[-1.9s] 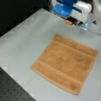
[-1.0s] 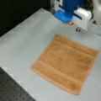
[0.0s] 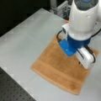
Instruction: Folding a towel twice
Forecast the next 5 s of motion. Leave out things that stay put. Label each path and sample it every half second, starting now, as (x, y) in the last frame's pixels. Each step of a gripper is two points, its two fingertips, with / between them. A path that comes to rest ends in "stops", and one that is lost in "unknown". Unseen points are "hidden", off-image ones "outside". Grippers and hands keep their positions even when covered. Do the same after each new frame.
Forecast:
gripper: (71, 51)/(80, 63) (73, 61)/(81, 75) (75, 70)/(83, 85) (74, 78)/(82, 93) (75, 82)/(81, 98) (75, 84)/(81, 99) (74, 85)/(80, 99) (74, 87)/outside (74, 87)/outside (74, 86)/(80, 99) (74, 86)/(79, 99)

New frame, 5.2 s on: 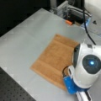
brown towel: (65, 63) (65, 63) (65, 63) (65, 62) (65, 62) (66, 60) (67, 58) (68, 56) (69, 54) (70, 52) (71, 51)
gripper: (74, 88)/(78, 98) (76, 92)/(76, 93) (76, 92)/(76, 93) (74, 89)/(74, 90) (74, 85)/(74, 85) (84, 75)/(84, 76) (87, 65)/(87, 66) (87, 59)/(88, 60) (89, 55)/(89, 55) (91, 51)/(91, 52) (92, 47)/(92, 47)

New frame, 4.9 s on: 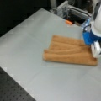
brown towel: (71, 51) (73, 49) (75, 49) (75, 48) (75, 48) (75, 48) (75, 49) stops
gripper: (91, 48)/(91, 49) (95, 43)/(95, 43) (97, 42)/(97, 43) (96, 41)/(97, 42) (95, 39)/(96, 39) (95, 40)/(95, 41) (94, 38)/(96, 45) (94, 30)/(99, 40) (95, 28)/(99, 38) (97, 38)/outside (99, 42)/outside

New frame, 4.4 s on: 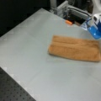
brown towel: (75, 49) (75, 49) (75, 49) (75, 49) (75, 49) (75, 49) (75, 49) (75, 49) (75, 49) (70, 48) (67, 48)
gripper: (96, 36)/outside (99, 42)/outside (96, 45)/outside (97, 49)/outside (95, 51)/outside (94, 54)/outside (95, 54)/outside (95, 56)/(99, 63) (97, 59)/(97, 59) (93, 53)/(94, 53) (81, 49)/(82, 49)

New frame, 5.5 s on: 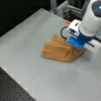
brown towel: (64, 48) (63, 48) (63, 47) (62, 47) (62, 46) (59, 46) (58, 47) (57, 47) stops
gripper: (78, 47)/(79, 47) (74, 44)/(75, 44) (68, 41)/(69, 41) (66, 40)/(66, 40) (61, 40)/(61, 40) (56, 43)/(56, 43) (51, 49)/(52, 49) (50, 50)/(51, 50) (49, 52)/(50, 52) (49, 51)/(50, 52) (45, 49)/(51, 51)

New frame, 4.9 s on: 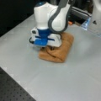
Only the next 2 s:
gripper: (45, 50)/(51, 51) (45, 45)/(55, 47) (48, 37)/(59, 39) (51, 33)/(62, 36) (55, 29)/(66, 33)

